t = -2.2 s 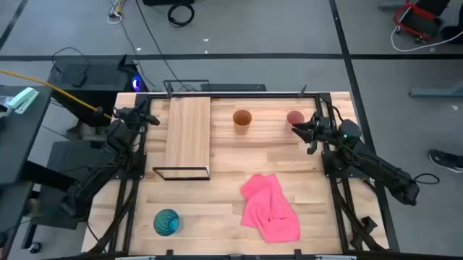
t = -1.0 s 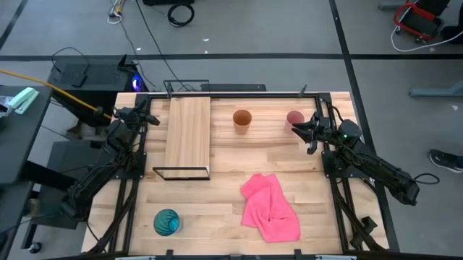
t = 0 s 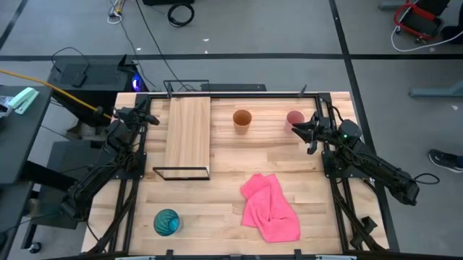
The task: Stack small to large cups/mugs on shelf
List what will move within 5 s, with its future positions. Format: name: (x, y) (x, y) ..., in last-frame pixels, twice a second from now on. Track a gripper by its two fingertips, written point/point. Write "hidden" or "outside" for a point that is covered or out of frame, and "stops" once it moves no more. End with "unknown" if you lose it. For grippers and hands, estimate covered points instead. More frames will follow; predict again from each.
robot's left gripper: (146, 100)/(149, 100) (146, 99)/(147, 98) (146, 99)/(147, 98) (138, 92)/(138, 92) (123, 86)/(124, 87) (130, 101)/(131, 102) (133, 87)/(134, 89) (169, 65)/(169, 66) (206, 125)/(205, 127) (185, 199)/(184, 200) (137, 218)/(138, 218)
robot's right gripper: (292, 128)/(292, 124) (294, 125)/(294, 122) (309, 118)/(307, 115) (322, 116)/(320, 112) (329, 105)/(327, 102) (308, 102)/(308, 100) (289, 94)/(290, 90) (274, 76)/(274, 73) (268, 132)/(265, 128) (300, 193)/(295, 190) (291, 189)/(290, 185)

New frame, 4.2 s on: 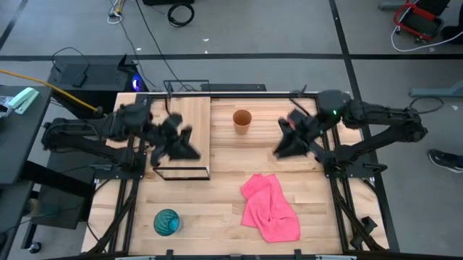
teal translucent cup: (167, 222) (167, 222) (167, 222) (167, 222) (167, 222) (167, 222) (174, 218) (189, 219) (195, 169) (191, 116) (185, 95)
robot's left gripper: (201, 158)/(199, 160) (168, 217)/(168, 217) (136, 208)/(136, 208) (154, 209)/(155, 210) (156, 213)/(160, 215) (160, 213)/(164, 215) (163, 214)/(163, 214) (174, 217)/(174, 217) (185, 163)/(185, 163) (172, 109)/(172, 109) (170, 90)/(170, 90)
robot's right gripper: (279, 160)/(275, 157) (300, 199)/(297, 196) (290, 184)/(289, 180) (302, 167)/(304, 163) (301, 164)/(303, 160) (300, 165)/(301, 161) (299, 165)/(301, 161) (297, 158)/(299, 154) (298, 143)/(301, 139) (295, 128)/(299, 125) (281, 119)/(285, 117)

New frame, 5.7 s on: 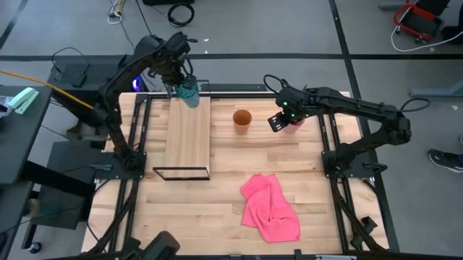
teal translucent cup: (187, 92) (183, 98) (184, 98) (186, 97) (187, 98) (187, 99) stops
robot's left gripper: (178, 86)/(178, 86) (172, 92)/(173, 92) (176, 91)/(176, 91) (178, 92)/(178, 93) (181, 94)/(181, 94) (179, 93)/(179, 93) (177, 95)/(177, 95) (179, 96)/(179, 96) (176, 96)/(180, 98) (175, 92)/(179, 94) (170, 93)/(175, 94)
robot's right gripper: (276, 122)/(280, 120) (277, 122)/(281, 120) (277, 121)/(281, 120) (277, 122)/(281, 120) (277, 122)/(281, 120) (277, 122)/(281, 120) (277, 122)/(281, 119) (277, 122)/(281, 119) (277, 122)/(281, 119) (280, 114)/(284, 112) (263, 109)/(267, 107)

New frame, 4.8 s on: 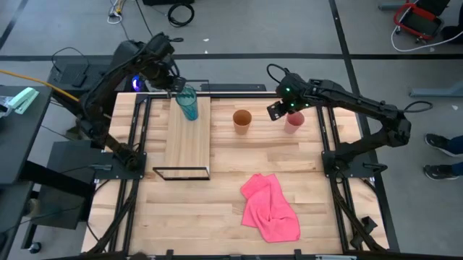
robot's left gripper: (170, 90)/(175, 91) (173, 102)/(177, 104) (175, 109)/(179, 112) stops
robot's right gripper: (272, 111)/(275, 109) (253, 110)/(256, 108) (250, 115)/(254, 114) (249, 115)/(252, 114) (248, 116)/(251, 114) (248, 117)/(251, 116) (247, 117)/(251, 116) (259, 106)/(262, 105) (257, 114)/(257, 114) (253, 114)/(253, 114) (244, 124)/(244, 124)

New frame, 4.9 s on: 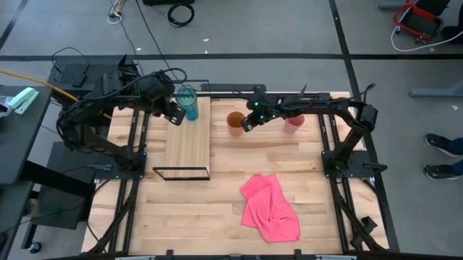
brown cup: (236, 123) (233, 125) (229, 127) (225, 131) (222, 134) stops
robot's left gripper: (174, 109)/(179, 112) (175, 111)/(179, 113) (175, 110)/(179, 112) (175, 109)/(179, 111) (175, 109)/(179, 111) (175, 109)/(179, 111) (175, 109)/(179, 111) (187, 117)/(191, 120) (208, 124)/(212, 127) (211, 122)/(215, 125) (212, 125)/(216, 127)
robot's right gripper: (246, 122)/(246, 122) (241, 131)/(241, 131) (239, 115)/(239, 115) (234, 126)/(234, 126) (237, 135)/(237, 135) (232, 134)/(232, 134) (230, 133)/(230, 133) (236, 137)/(236, 137) (253, 141)/(253, 141) (262, 141)/(262, 140) (265, 145)/(265, 145)

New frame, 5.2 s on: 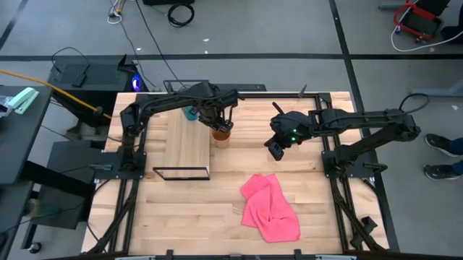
brown cup: (221, 135) (221, 135) (222, 135) (226, 134) (221, 117) (195, 122) (184, 129) stops
robot's left gripper: (211, 126)/(215, 128) (210, 130)/(213, 132) (213, 132)/(216, 134) (219, 134)/(219, 134) (216, 113)/(216, 113) (188, 120)/(188, 120) (176, 126)/(176, 126) stops
robot's right gripper: (265, 145)/(265, 145) (265, 145)/(265, 145) (265, 145)/(265, 144) (265, 145)/(265, 144) (275, 144)/(275, 143) (279, 140)/(279, 140) stops

